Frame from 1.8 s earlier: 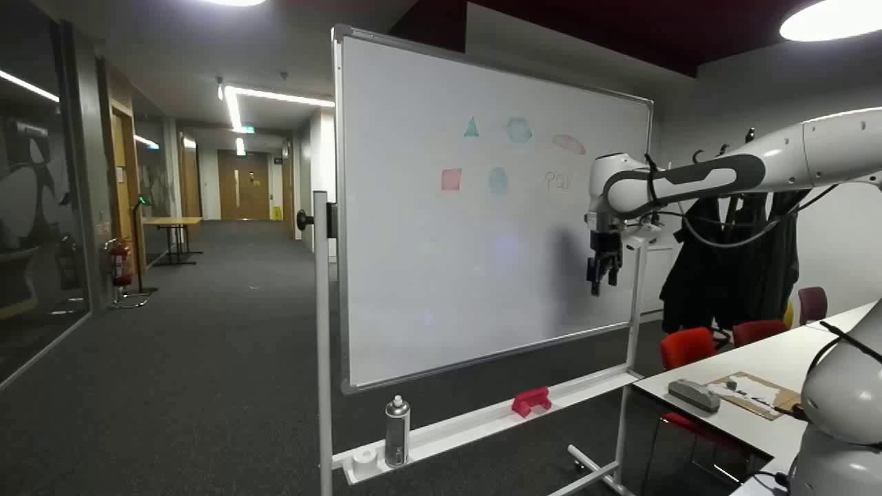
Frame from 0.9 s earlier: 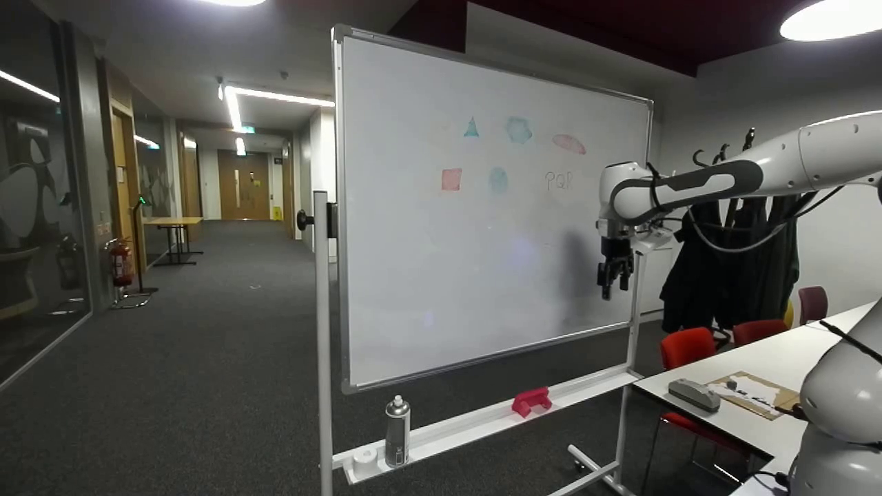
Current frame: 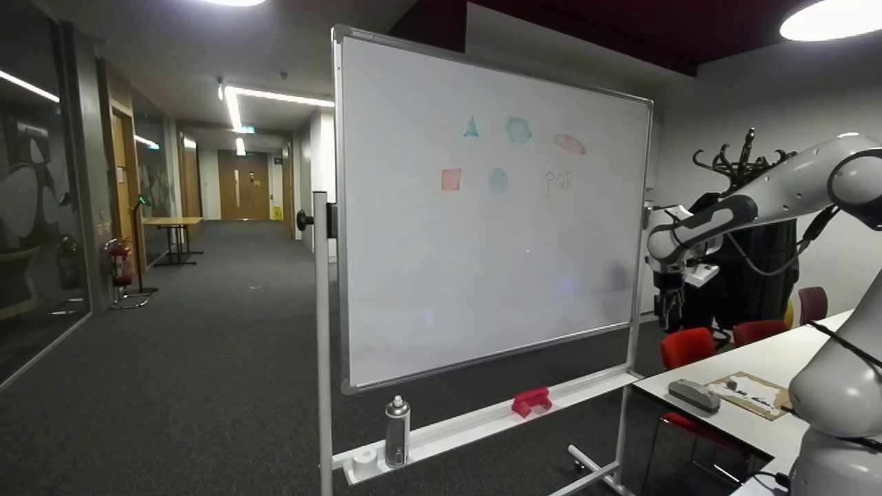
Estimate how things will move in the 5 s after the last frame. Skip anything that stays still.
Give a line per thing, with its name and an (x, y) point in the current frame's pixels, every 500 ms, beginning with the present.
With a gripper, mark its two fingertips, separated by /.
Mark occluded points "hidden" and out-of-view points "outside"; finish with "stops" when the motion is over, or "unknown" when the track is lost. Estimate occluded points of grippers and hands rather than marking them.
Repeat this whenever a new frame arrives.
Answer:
gripper: (677, 318)/(665, 328) (675, 320)/(663, 330) (685, 328)/(675, 336) (686, 340)/(672, 345) (700, 355)/(684, 361) (709, 362)/(695, 371) (693, 369)/(681, 379) (684, 379)/(672, 388) (691, 374)/(679, 382) (697, 375)/(684, 381) (712, 379)/(697, 384)

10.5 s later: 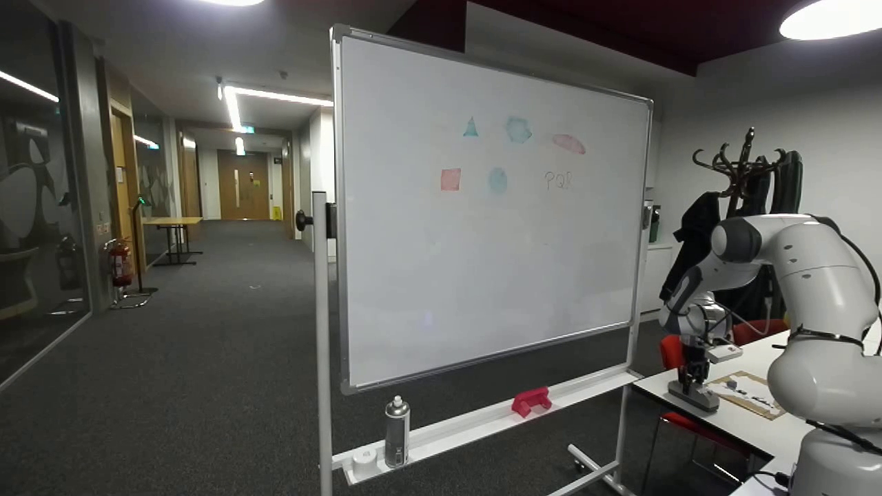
grey whiteboard eraser: (693, 395) (695, 390) (696, 382) (685, 367) (682, 369) (683, 371) (679, 367) (673, 349) (656, 341) stops
gripper: (699, 392)/(690, 396) (700, 391)/(690, 395) (701, 377)/(693, 384) (689, 363)/(682, 371) (684, 365)/(678, 373) (686, 366)/(681, 375) (680, 363)/(675, 372) (675, 344)/(669, 353) (656, 337)/(651, 347) stops

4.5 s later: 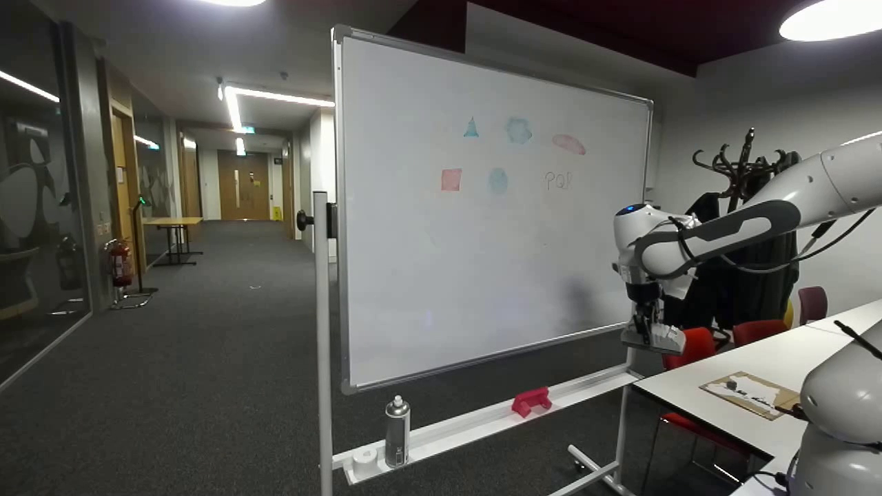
grey whiteboard eraser: (653, 338) (653, 338) (653, 338) (653, 338) (635, 326) (606, 301) (605, 298) (582, 281) (561, 264) (553, 251) (544, 238)
gripper: (654, 332)/(649, 344) (655, 333)/(650, 344) (655, 333)/(650, 344) (655, 333)/(650, 344) (638, 320)/(633, 331) (609, 295)/(602, 304) (610, 292)/(603, 300) (596, 283)/(588, 292) (565, 257)/(557, 265) (550, 229)/(542, 237) (549, 228)/(540, 237)

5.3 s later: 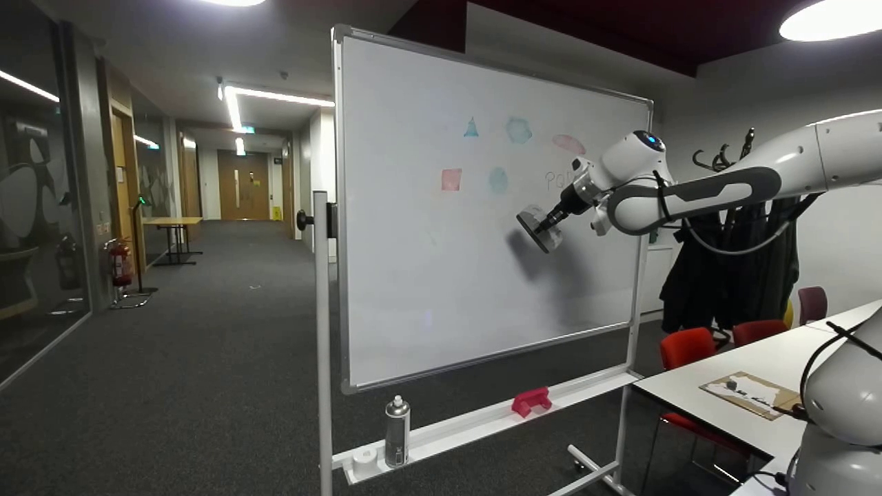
grey whiteboard eraser: (539, 229) (529, 194) (529, 174) (529, 174) (527, 177) (526, 176) (526, 175) (522, 175) (515, 176) (509, 175) (503, 174)
gripper: (544, 223)/(535, 231) (535, 190)/(525, 197) (535, 171)/(524, 179) (534, 170)/(524, 179) (533, 174)/(523, 182) (531, 175)/(521, 184) (532, 170)/(522, 179) (527, 172)/(517, 182) (522, 172)/(512, 182) (515, 172)/(505, 182) (510, 170)/(500, 181)

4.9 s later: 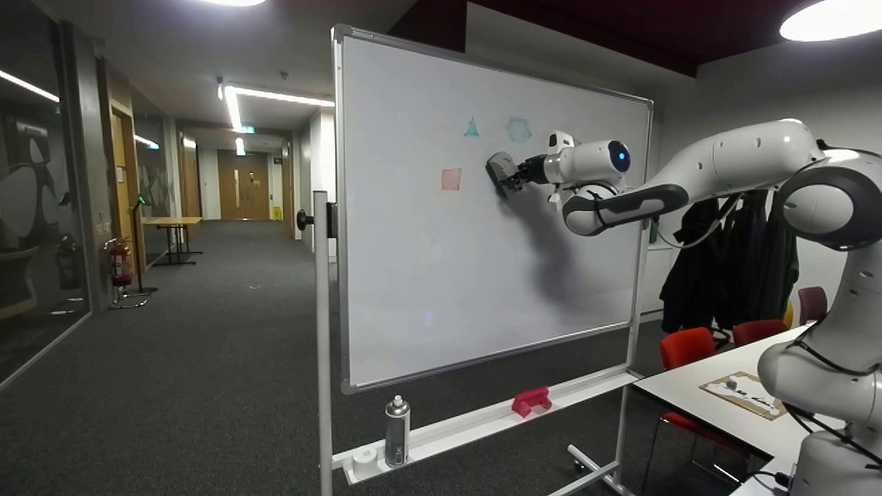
grey whiteboard eraser: (503, 174) (500, 174) (505, 165) (503, 167) (499, 176) (497, 190) (498, 188) (507, 169) (515, 150) (525, 133) (532, 124)
gripper: (511, 170)/(500, 181) (508, 170)/(499, 182) (513, 160)/(503, 172) (509, 163)/(500, 175) (507, 170)/(498, 183) (503, 187)/(495, 201) (503, 187)/(495, 201) (503, 183)/(495, 197) (513, 155)/(503, 167) (535, 127)/(523, 137) (538, 123)/(525, 132)

